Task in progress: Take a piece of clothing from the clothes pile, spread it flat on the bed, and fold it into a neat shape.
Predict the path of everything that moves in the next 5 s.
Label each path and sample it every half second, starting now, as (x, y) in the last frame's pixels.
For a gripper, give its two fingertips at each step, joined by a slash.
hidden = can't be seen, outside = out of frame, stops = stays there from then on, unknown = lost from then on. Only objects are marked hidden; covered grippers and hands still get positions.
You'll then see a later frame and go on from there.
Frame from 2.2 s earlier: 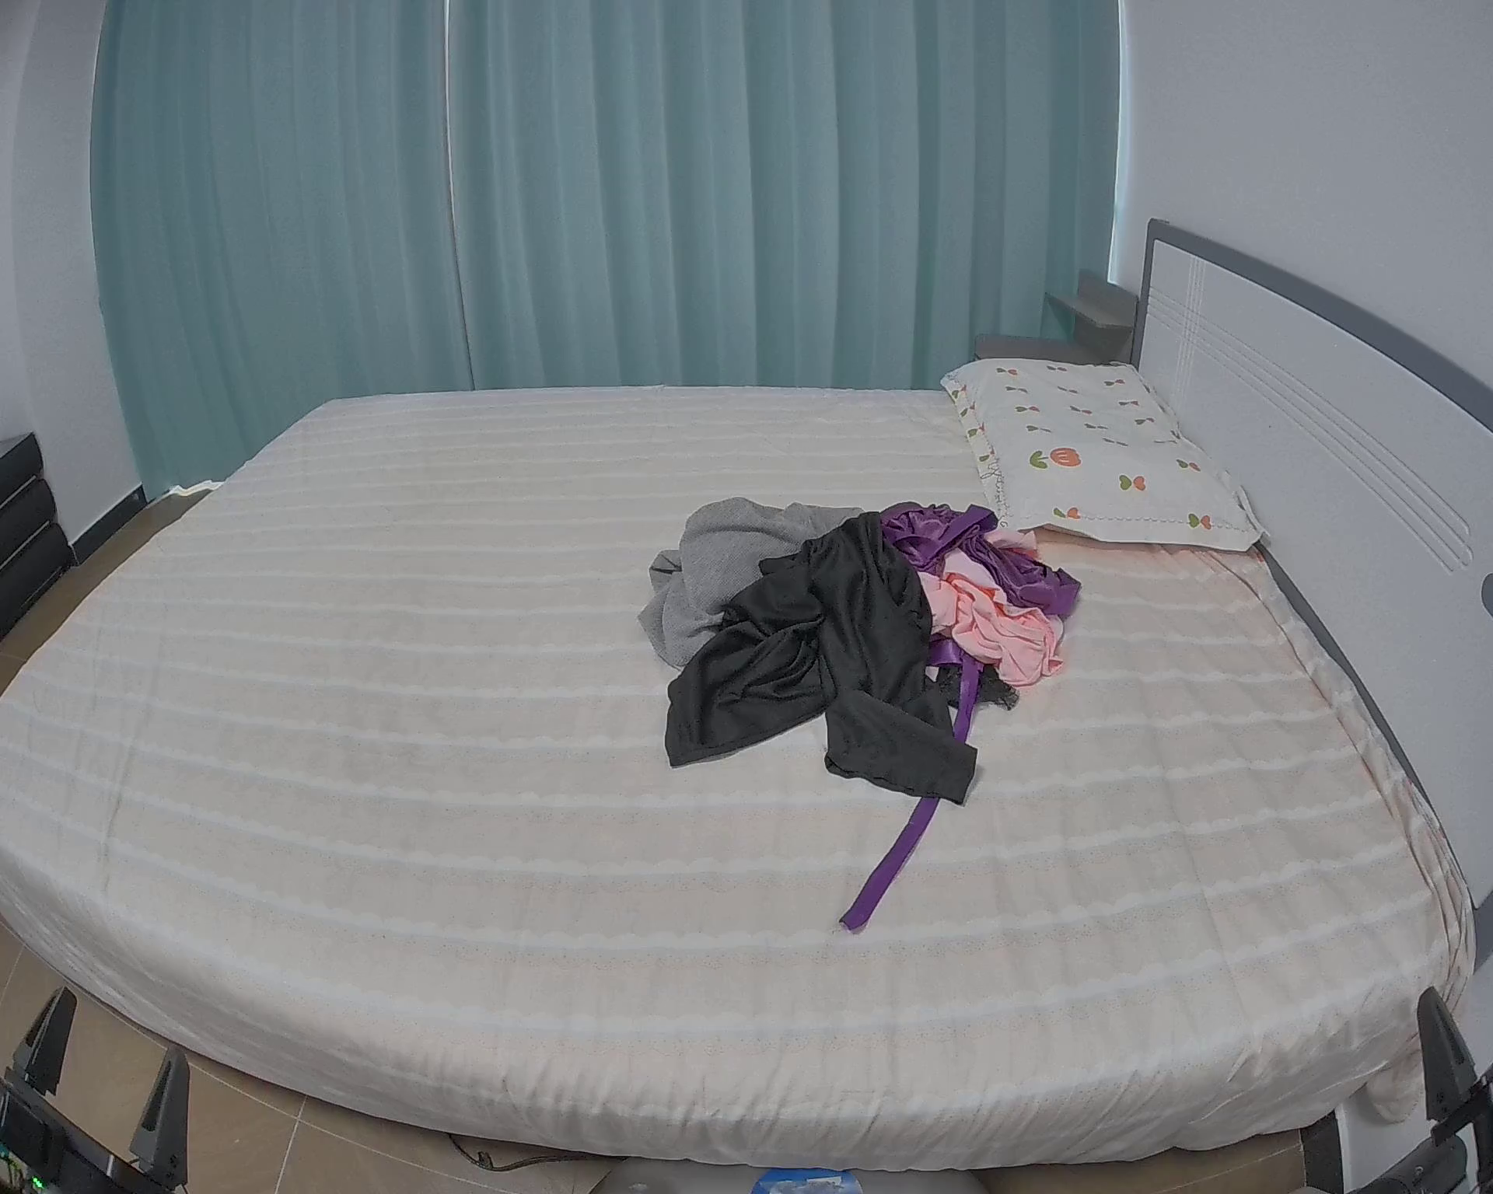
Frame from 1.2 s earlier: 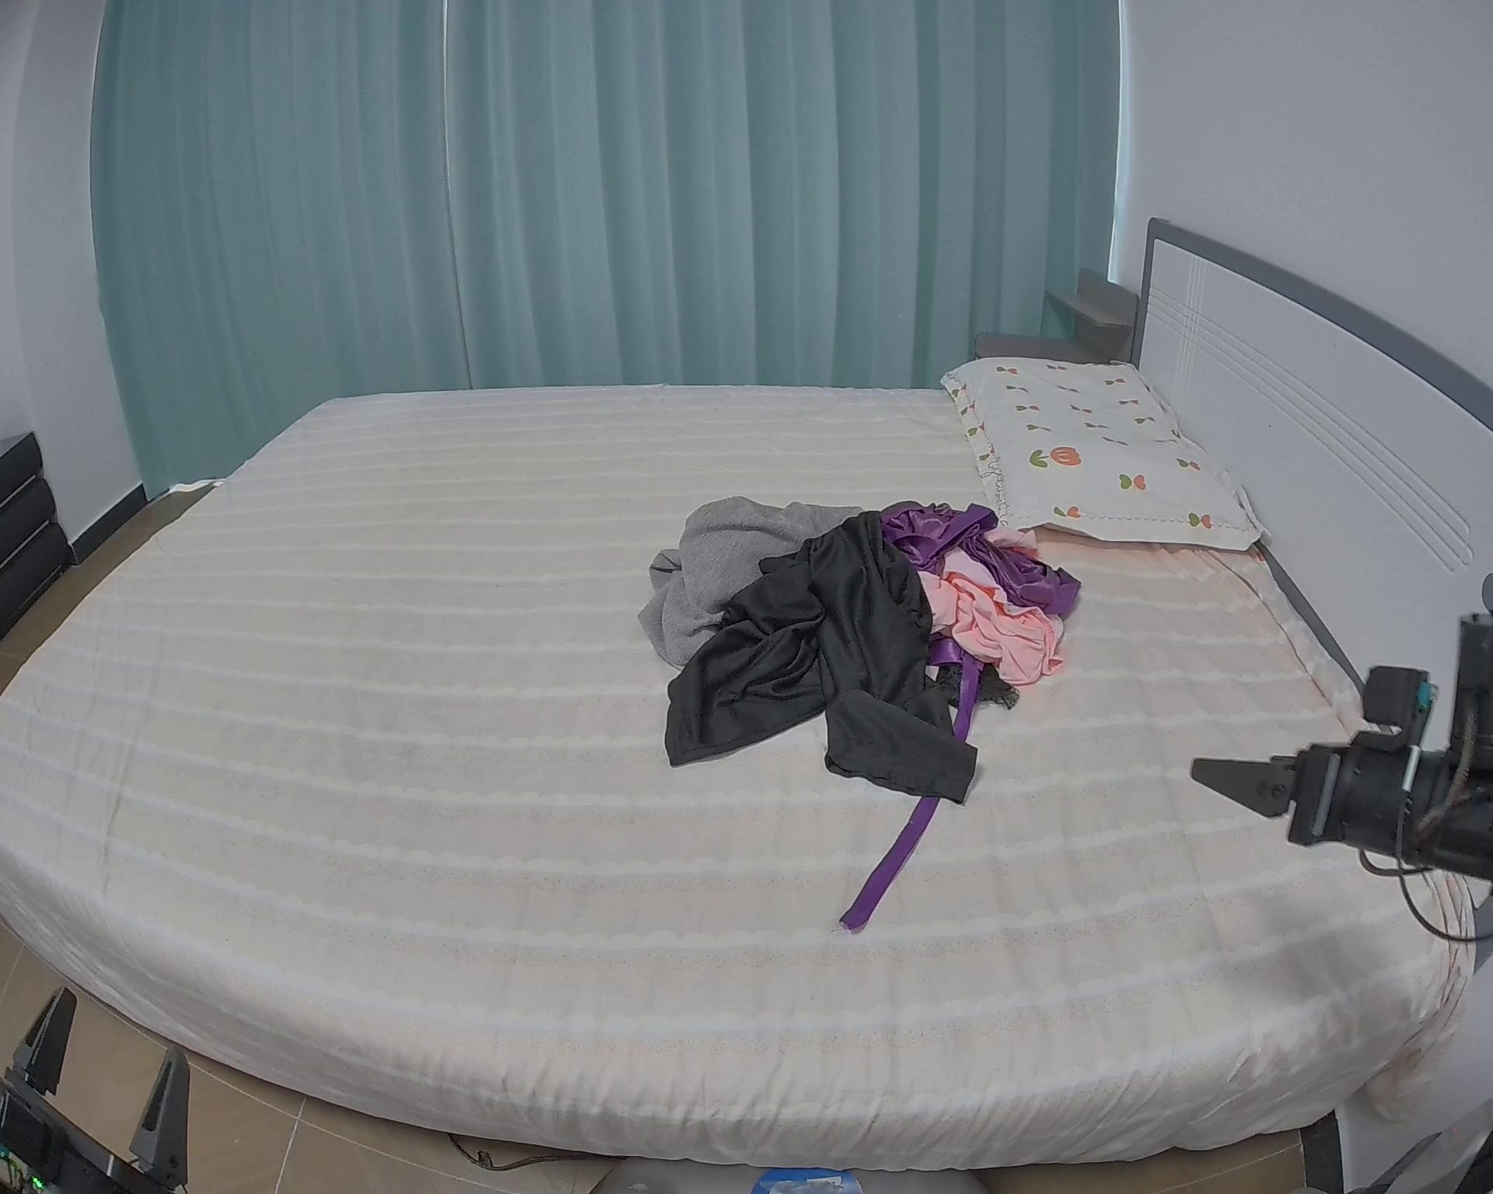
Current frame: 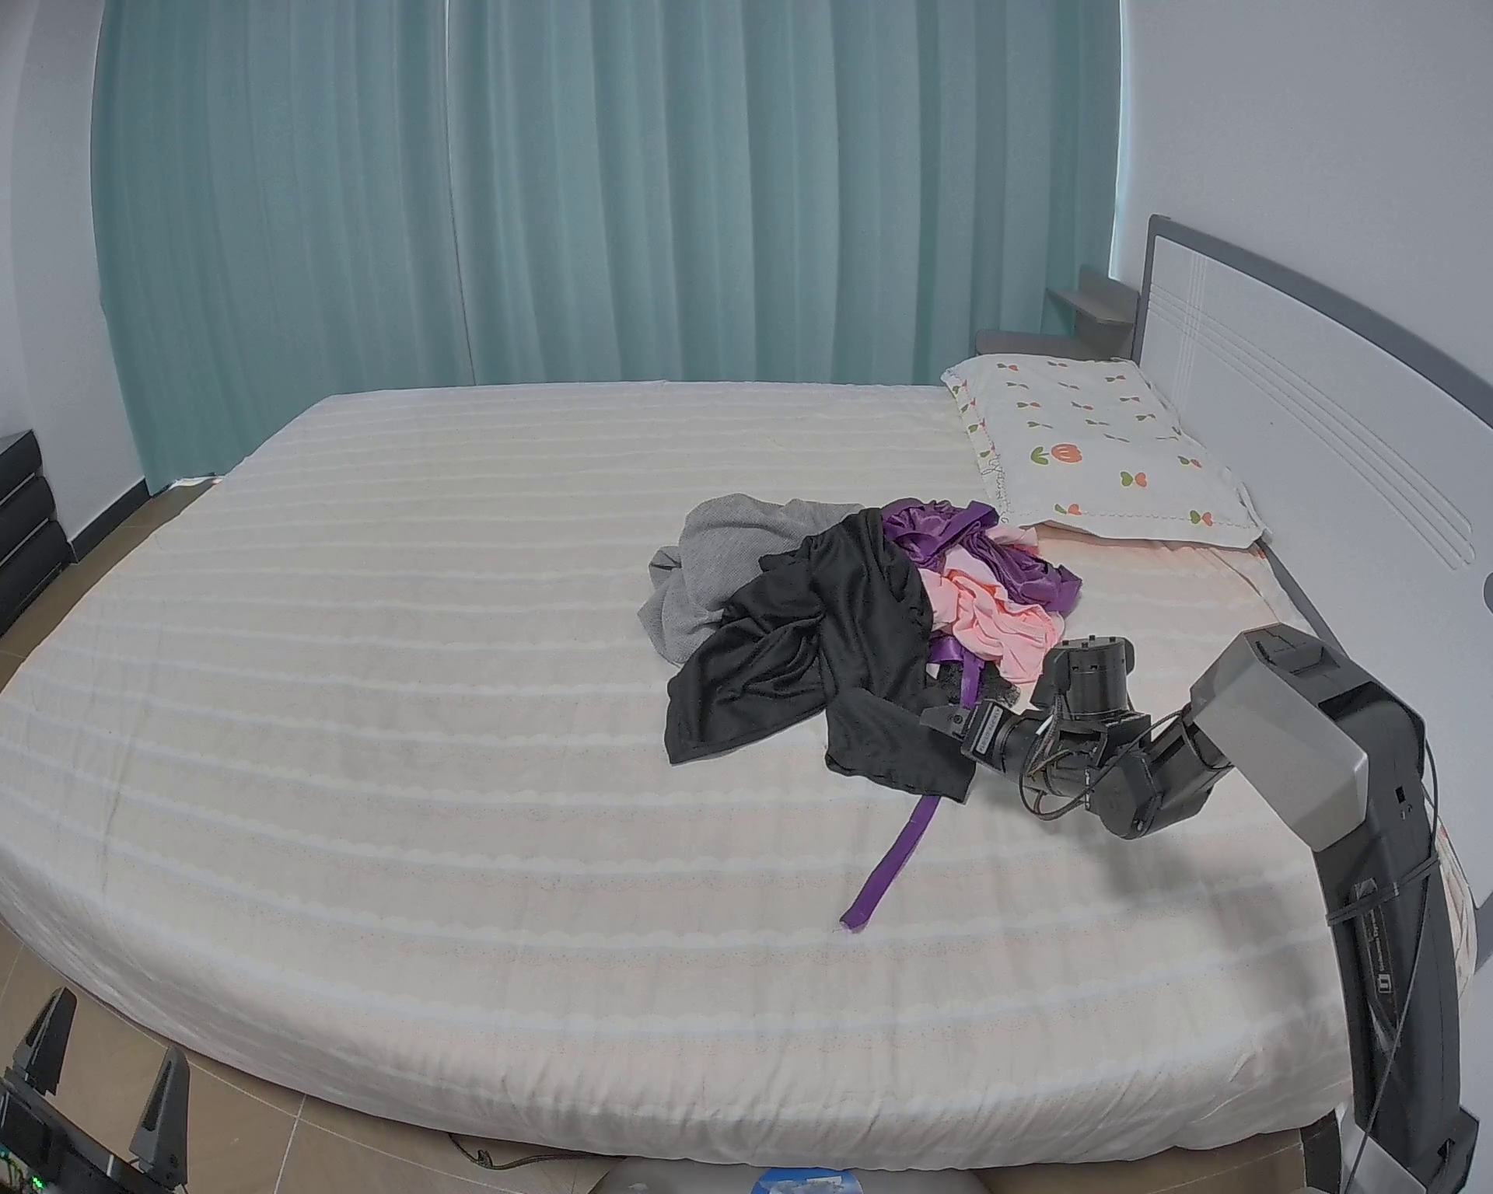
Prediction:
black shirt: (821, 660) (822, 659) (828, 658) (836, 672) (841, 700) (844, 716) (844, 716) (844, 716) (844, 716) (841, 702) (845, 688)
pink garment: (992, 613) (992, 613) (991, 614) (987, 621) (987, 635) stops
robot's right gripper: (928, 719)/(994, 756) (931, 735)/(952, 746) (960, 744)/(964, 747) (963, 732)/(968, 736) (989, 798)/(996, 803) (964, 797)/(1032, 838) (932, 813)/(1005, 851) (958, 812)/(1029, 845) (971, 842)/(976, 844) (964, 760)/(968, 762) (953, 615)/(956, 618)

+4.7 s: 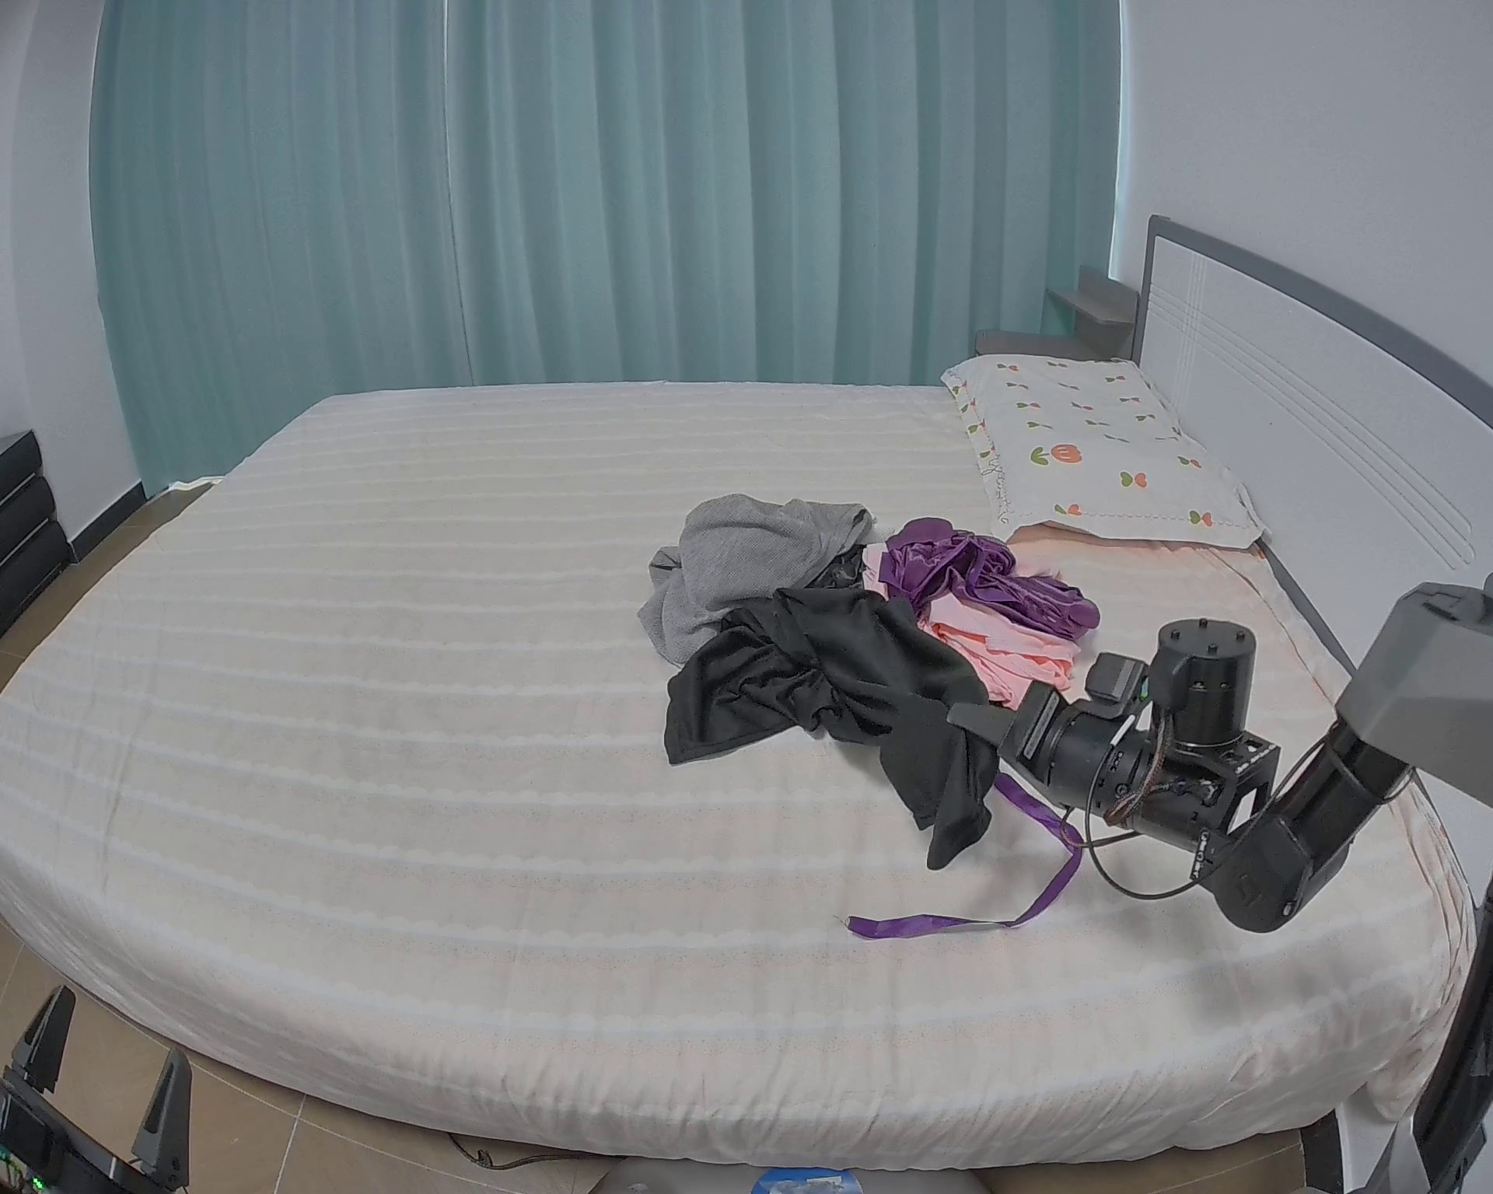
black shirt: (840, 695) (849, 684) (857, 649) (870, 634) (873, 620) (888, 624) (899, 661) (893, 707) (862, 755) (847, 798) (842, 779)
pink garment: (987, 644) (987, 644) (987, 644) (987, 644) (987, 644) (987, 644) (987, 644) (987, 644) (987, 644) (980, 634) (966, 611)
robot's left gripper: (73, 992)/(180, 1053) (4, 898)/(84, 954) (192, 827)/(292, 879) (448, 856)/(570, 889) (640, 864)/(756, 882) (694, 849)/(752, 851) (652, 792)/(660, 791) (506, 550)/(513, 545) (529, 638)/(536, 633) (571, 730)/(577, 725) (563, 739)/(569, 734)
robot's right gripper: (955, 715)/(959, 718) (947, 570)/(950, 574) (934, 459)/(937, 464) (920, 395)/(923, 400) (915, 354)/(917, 360) (935, 346)/(937, 352) (1000, 408)/(1002, 413) (1104, 342)/(1106, 346) (1029, 484)/(1032, 488) (1014, 588)/(1016, 592) (993, 604)/(996, 608)

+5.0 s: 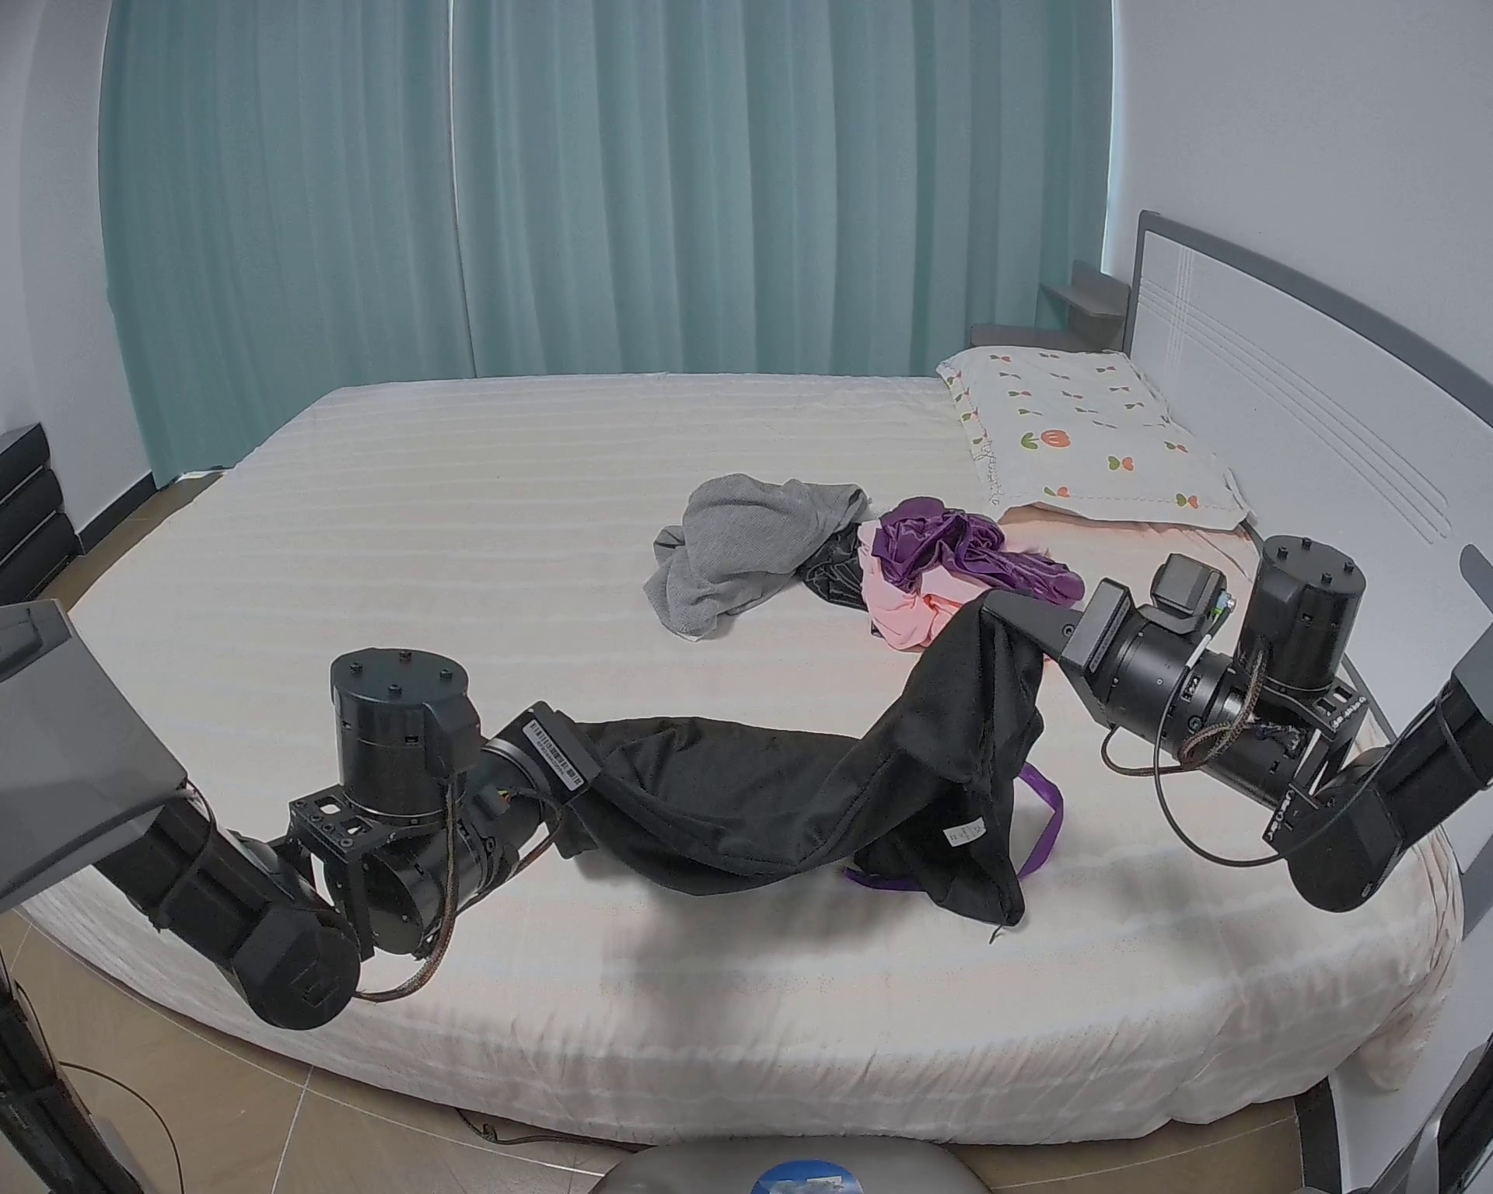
black shirt: (842, 779) (844, 777) (855, 766) (866, 755) (879, 751) (893, 751) (913, 771) (928, 775) (933, 724) (896, 665) (876, 720)
purple garment with strap: (966, 574) (975, 571) (1041, 567) (1107, 564) (1165, 563) (1217, 564) (1253, 568) (1249, 556) (1236, 543) (1238, 545) (1257, 568)
pink garment: (966, 611) (975, 609) (1039, 606) (1103, 603) (1159, 603) (1210, 606) (1246, 610) (1243, 596) hidden (1234, 585) (1252, 610)
robot's left gripper: (563, 739)/(569, 734) (572, 729)/(577, 723) (552, 700)/(558, 694) (540, 685)/(545, 679) (520, 664)/(526, 658) (524, 650)/(531, 645) (526, 698)/(533, 694) (528, 748)/(536, 744) (482, 701)/(490, 697) (483, 554)/(491, 548) (535, 528)/(542, 523)
robot's right gripper: (993, 604)/(996, 608) (978, 596)/(981, 600) (989, 584)/(993, 587) (1005, 552)/(1010, 556) (1028, 518)/(1032, 521) (1085, 530)/(1089, 533) (1114, 577)/(1118, 580) (1146, 611)/(1149, 614) (1270, 471)/(1272, 476) (1269, 275)/(1272, 281) (1143, 358)/(1147, 363)

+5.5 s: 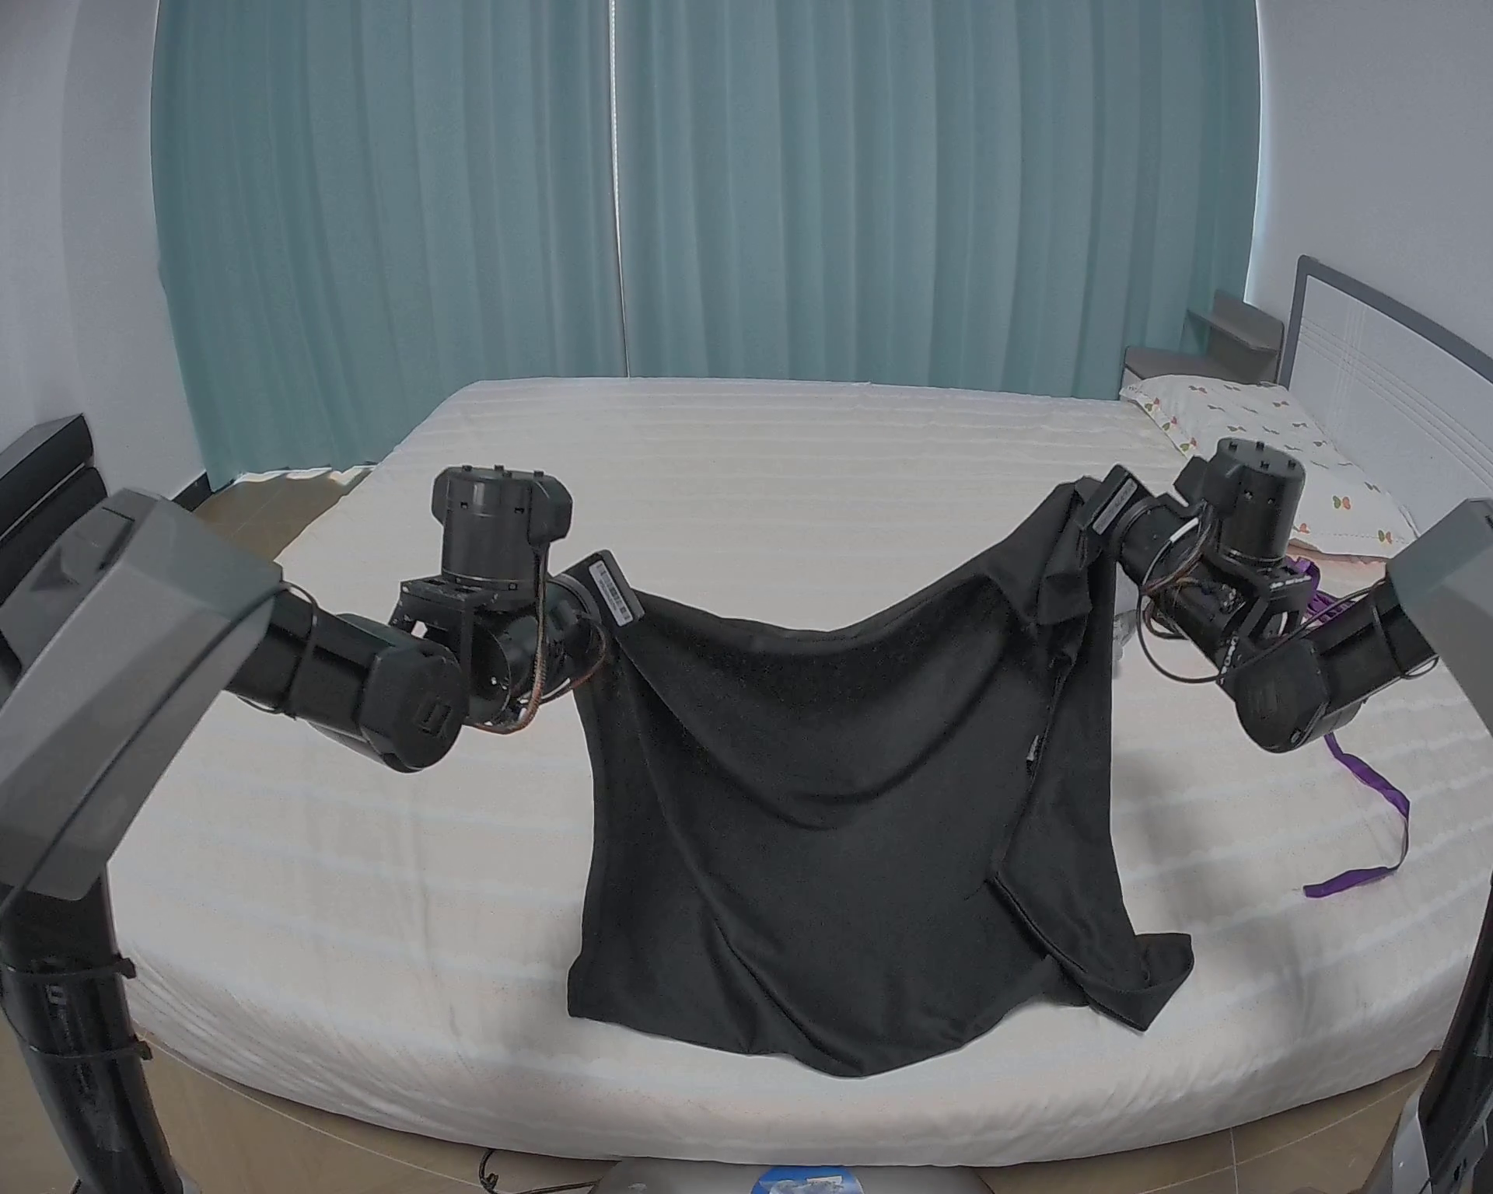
black shirt: (863, 805) (865, 863) (862, 873) (861, 882) (861, 884) (861, 884) (861, 884) (870, 884) (887, 887) (886, 883) (883, 858)
robot's left gripper: (596, 606)/(603, 603) (612, 680)/(637, 667) (541, 730)/(626, 679) (482, 770)/(562, 711) (469, 860)/(541, 787) (481, 897)/(553, 822) (476, 898)/(548, 823) (475, 909)/(548, 834) (477, 921)/(551, 848) (490, 940)/(567, 870) (518, 975)/(605, 911)
robot's right gripper: (1084, 494)/(1088, 497) (1039, 601)/(1045, 604) (1027, 639)/(1095, 685) (1036, 706)/(1110, 747) (957, 838)/(1051, 845) (955, 894)/(1050, 886) (1025, 865)/(1031, 865) (1145, 818)/(1151, 819) (1210, 798)/(1228, 805) (1183, 794)/(1240, 836) (1189, 818)/(1246, 861)

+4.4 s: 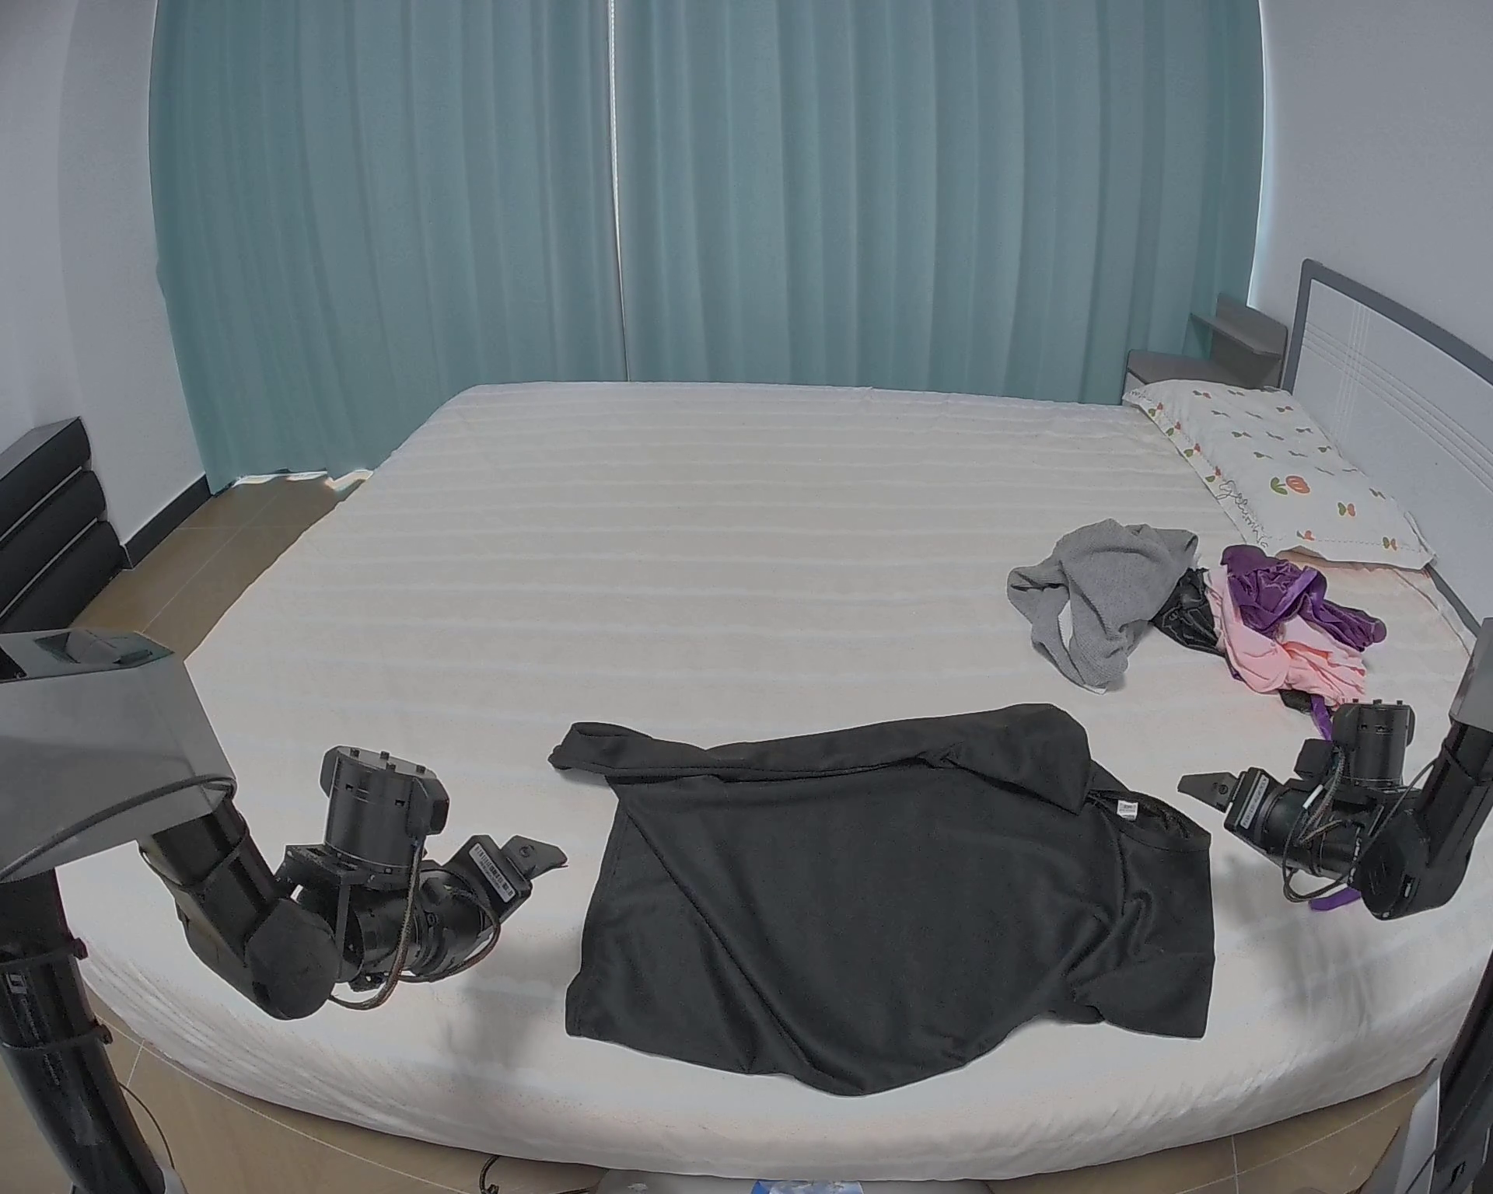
black shirt: (887, 888) (884, 861) (881, 850) (877, 840) (877, 836) (877, 833) (867, 815) (856, 797) (848, 794) stops
robot's left gripper: (484, 933)/(560, 861) (514, 967)/(598, 901) (559, 968)/(650, 909) (602, 944)/(608, 940) (504, 917)/(510, 913) (459, 890)/(465, 886) (463, 889)/(469, 885) (473, 878)/(479, 874) (479, 887)/(484, 883) stops
robot's right gripper: (1182, 787)/(1240, 828) (1189, 815)/(1247, 857) (1164, 824)/(1223, 865) (1151, 833)/(1211, 872) (1145, 878)/(1207, 916) (1124, 879)/(1182, 913) (1130, 867)/(1133, 869) (1127, 743)/(1130, 746) (1100, 691)/(1121, 707) (1074, 716)/(1128, 763) (1034, 785)/(1093, 828)

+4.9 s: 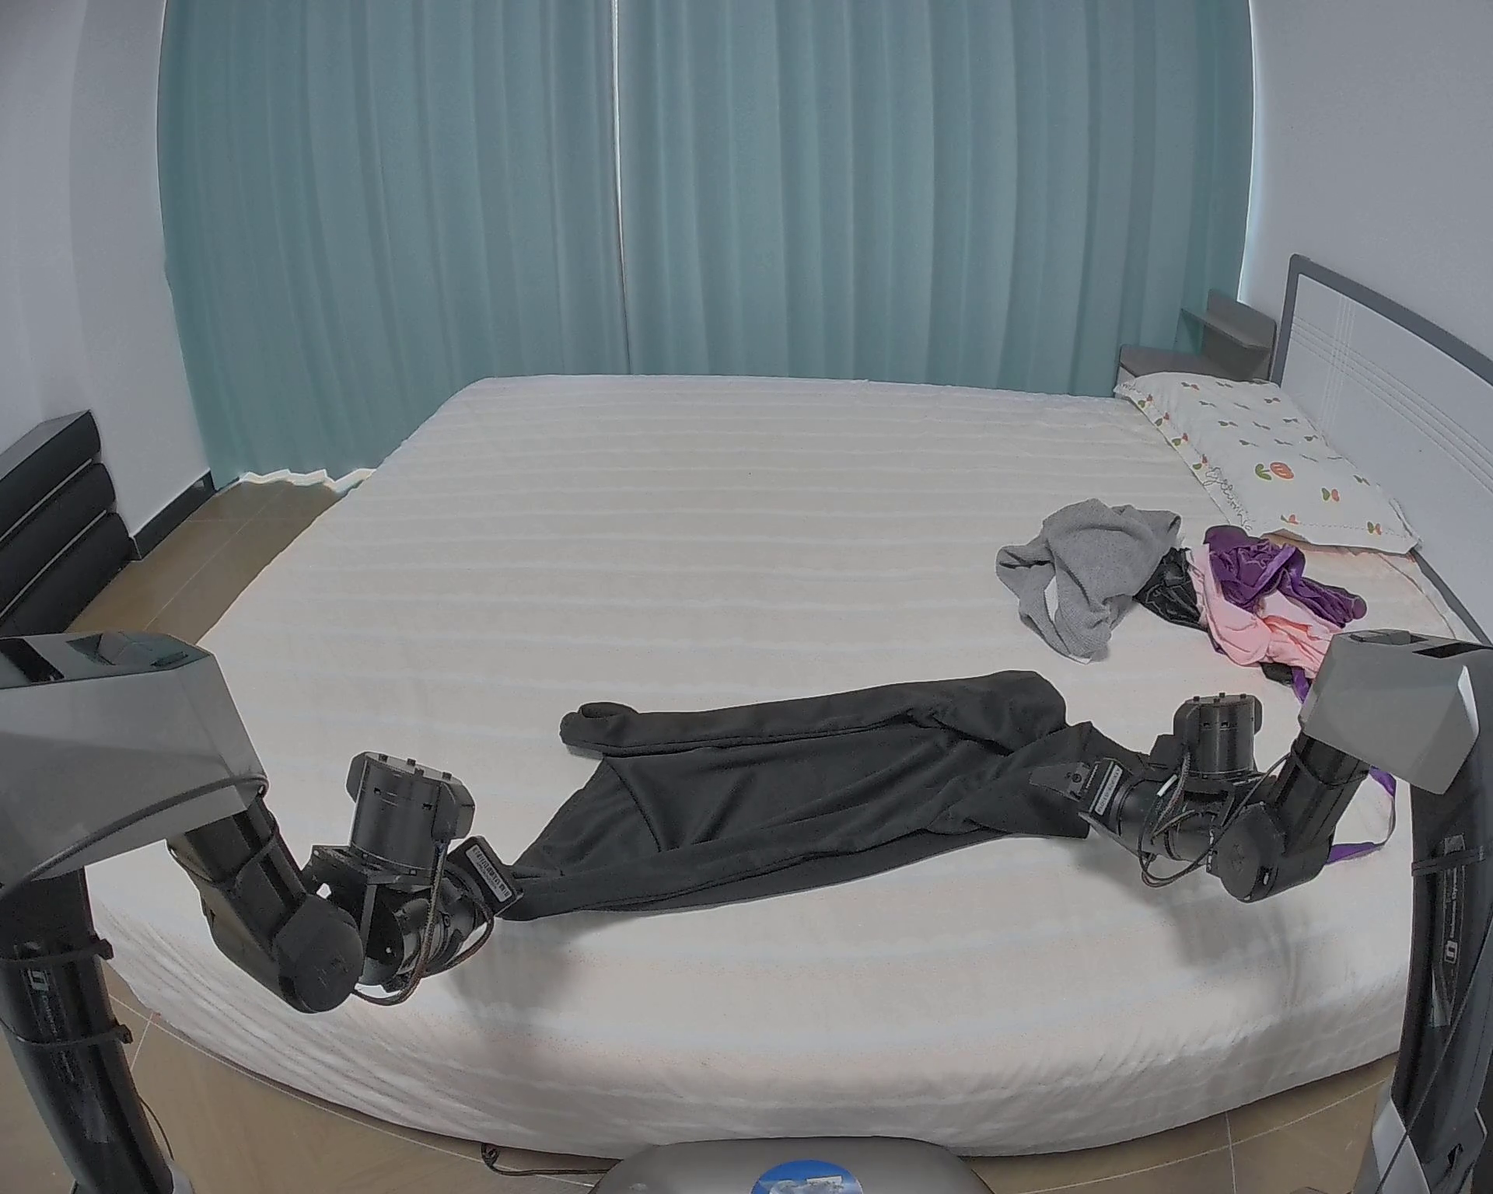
black shirt: (835, 795) (850, 811) (865, 827) (875, 844) (864, 867) (853, 891) (847, 905) (847, 905) (848, 906) (851, 913) (854, 919)
robot's left gripper: (481, 893)/(486, 889) (481, 893)/(486, 889) (479, 895)/(484, 891) (467, 922)/(473, 919) (450, 973)/(456, 971) (457, 1019)/(465, 1019) (417, 1015)/(526, 1001) (416, 980)/(520, 955) (416, 979)/(520, 954) (417, 979)/(522, 955) (421, 967)/(524, 937)
robot's right gripper: (1038, 779)/(1096, 821) (1063, 816)/(1067, 819) (1137, 852)/(1139, 855) (1198, 944)/(1201, 946) (1218, 1004)/(1221, 1005) (1203, 1031)/(1209, 1031) (1166, 971)/(1226, 987) (1158, 921)/(1215, 951) (1184, 945)/(1188, 947) (1220, 980)/(1223, 982) (1195, 873)/(1245, 924)

